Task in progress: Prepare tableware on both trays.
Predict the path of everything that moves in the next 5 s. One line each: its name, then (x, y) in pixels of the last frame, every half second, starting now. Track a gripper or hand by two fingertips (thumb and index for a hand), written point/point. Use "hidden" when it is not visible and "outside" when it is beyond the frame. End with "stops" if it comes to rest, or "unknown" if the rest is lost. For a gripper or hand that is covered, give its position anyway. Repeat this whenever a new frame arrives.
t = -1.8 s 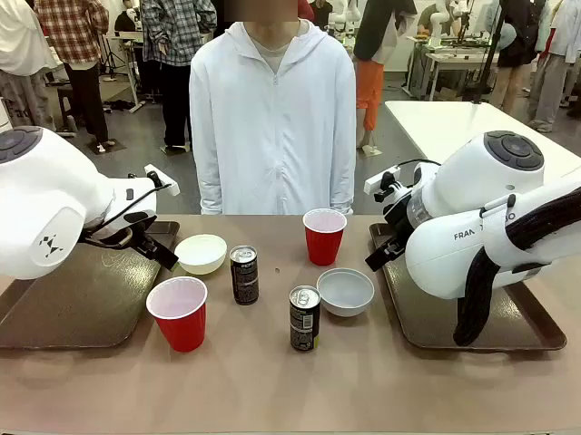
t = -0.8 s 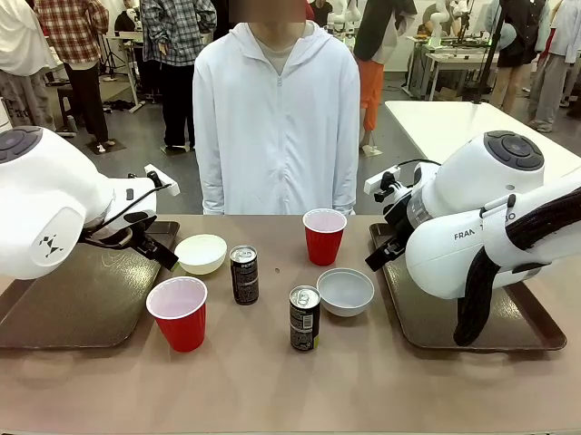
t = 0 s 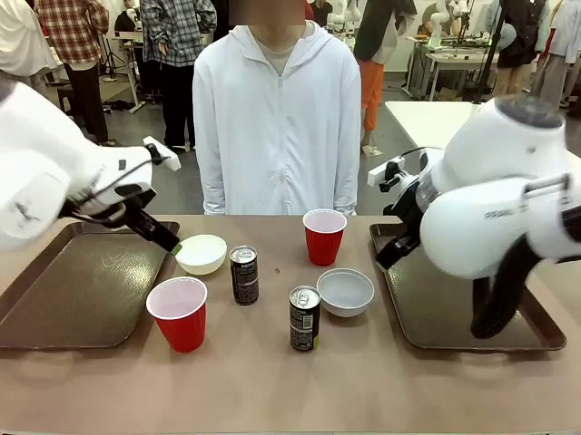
black soda can: (244, 275) (244, 275) (244, 275) (244, 275) (244, 275) (244, 275) (244, 275) (244, 275) (244, 275) (244, 275) (251, 209)
hand on the left: outside outside outside outside outside outside outside (236, 193)/(233, 201) (251, 219)/(228, 232) (263, 258)/(233, 270) (266, 201)/(258, 221)
robot's left gripper: (176, 251)/(146, 230) (128, 276)/(100, 254) (93, 261)/(60, 255) (69, 243)/(36, 241) outside outside outside outside stops
robot's right gripper: (413, 244)/(382, 266) (469, 254)/(434, 273) (520, 265)/(484, 272) (540, 273)/(505, 276) outside outside outside outside outside outside (561, 267)/(529, 230)

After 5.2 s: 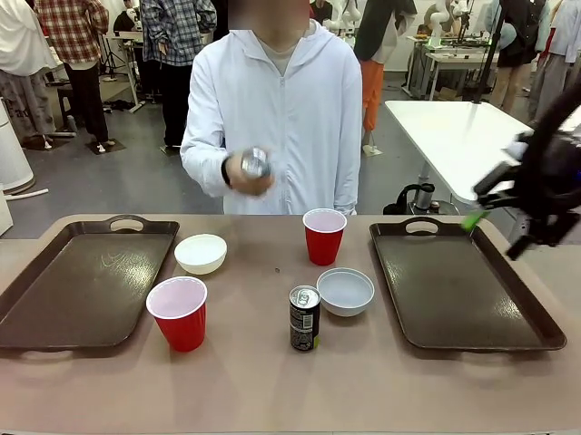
black soda can: (256, 164) (257, 132) (131, 194) (89, 222) (73, 233) stops
red plastic cup: (324, 236) (324, 236) (324, 236) (324, 236) (324, 236) (324, 236) (324, 236) (324, 236) (327, 234) (343, 229) (359, 223)
grey bowl: (345, 292) (345, 292) (345, 292) (345, 292) (345, 292) (345, 292) (345, 288) (346, 282) (354, 275) (393, 270) (432, 264)
hand on the left: (268, 153)/(270, 180) (265, 121)/(269, 136) (145, 187)/(119, 194) (100, 220)/(74, 229) (86, 206)/(76, 206) outside outside outside outside outside outside
robot's right gripper: (512, 259)/(470, 230) (463, 249)/(415, 232) (462, 249)/(414, 232) (404, 267)/(360, 260) (391, 273)/(351, 271) (369, 284)/(356, 283) (367, 283)/(364, 283) (365, 284)/(364, 284) (382, 263)/(381, 263) (448, 251)/(447, 251) (518, 250)/(517, 249)

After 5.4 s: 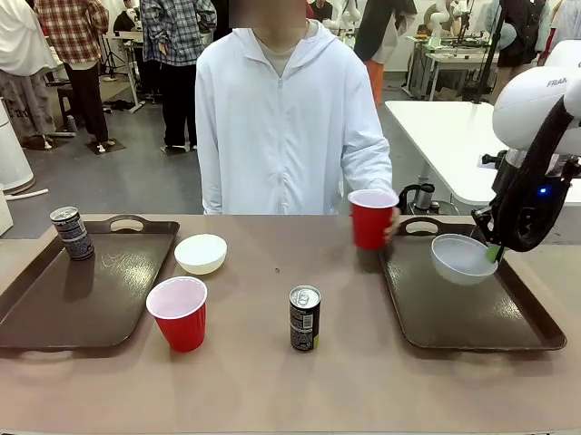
red plastic cup: (372, 218) (409, 231) (445, 243) stops
grey bowl: (464, 259) (487, 285) (511, 311) (477, 293) (448, 280) (444, 286) (440, 292) stops
hand on the left: outside outside outside outside outside outside outside outside outside (206, 196)/(196, 210) (204, 219)/(183, 236)
hand on the right: (350, 214)/(392, 228) (382, 228)/(433, 238) (413, 242)/(475, 247) outside outside outside outside outside outside outside outside
robot's right gripper: (500, 257)/(499, 257) (507, 288)/(505, 288) (550, 310)/(549, 310) (507, 278)/(506, 278) (476, 283)/(475, 283) (473, 292)/(467, 291) (491, 283)/(454, 278) (518, 268)/(470, 261) (528, 265)/(476, 258) (526, 267)/(474, 260) (543, 269)/(494, 256)

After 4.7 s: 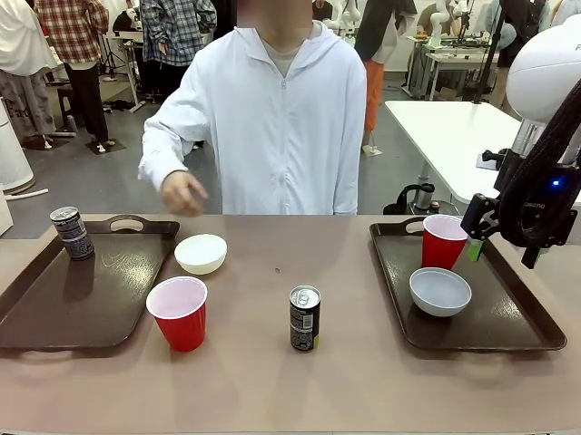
red plastic cup: (179, 313) (178, 314) (177, 315) (198, 246) (253, 129) (251, 120) (211, 161) (166, 194) (121, 228) (103, 241) (103, 241)
hand on the left: (206, 196)/(196, 210) (202, 234)/(175, 254) (199, 273)/(153, 297) (206, 227)/(177, 262) (234, 125)/(259, 155) (231, 116)/(254, 136) (216, 148)/(217, 162) (215, 165)/(213, 177) (215, 183)/(209, 191) outside outside
robot's left gripper: outside outside outside (21, 212)/outside (82, 232)/(31, 232) (128, 245)/(80, 244) (121, 256)/(73, 254) (47, 292)/outside (81, 272)/(26, 264) (159, 234)/(114, 232) (188, 224)/(149, 223)
robot's right gripper: (526, 267)/(474, 260) outside/(545, 251) outside outside outside stops

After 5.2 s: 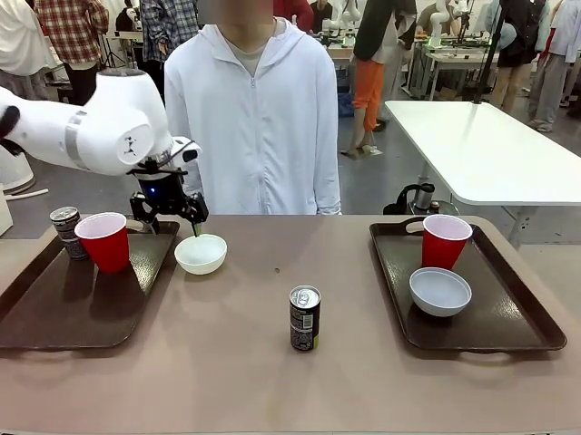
black soda can: (305, 318) (305, 318) (305, 318) (305, 318) (305, 318) (315, 299) (339, 252) (363, 217) (392, 230) (409, 237) (409, 237)
white bowl: (201, 254) (201, 254) (201, 254) (202, 253) (196, 252) (161, 257) (106, 272) (64, 284) (72, 283) (76, 285) (74, 288)
hand on the right: outside outside outside outside (301, 226)/(318, 240) (304, 263)/(341, 285) (330, 224)/(357, 242) (355, 197)/(376, 211) (380, 214)/(406, 224) (405, 212)/(425, 216) (419, 194)/(425, 191)
robot's left gripper: (196, 234)/(159, 233) (192, 251)/(174, 249) (184, 253)/(178, 252) (184, 254)/(181, 253) (179, 253)/(178, 253) (140, 255)/(138, 255) (85, 277)/(83, 277) (30, 286)/(28, 286) (38, 283)/(36, 284) (68, 283)/(31, 288) (68, 279)/(33, 281)

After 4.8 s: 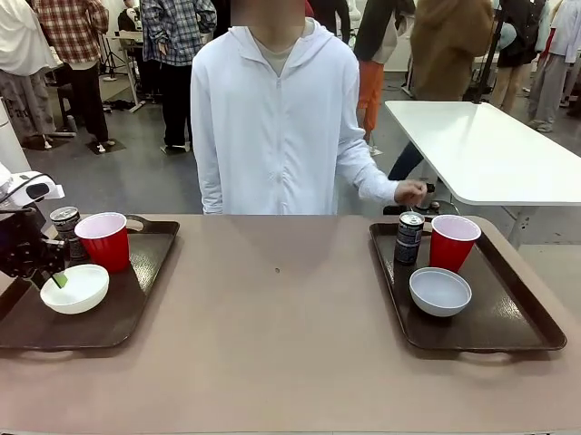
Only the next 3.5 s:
robot's left gripper: (65, 284)/(39, 287) (68, 268)/(21, 268) (49, 264)/outside (50, 265)/outside (47, 253)/(2, 258) outside outside outside

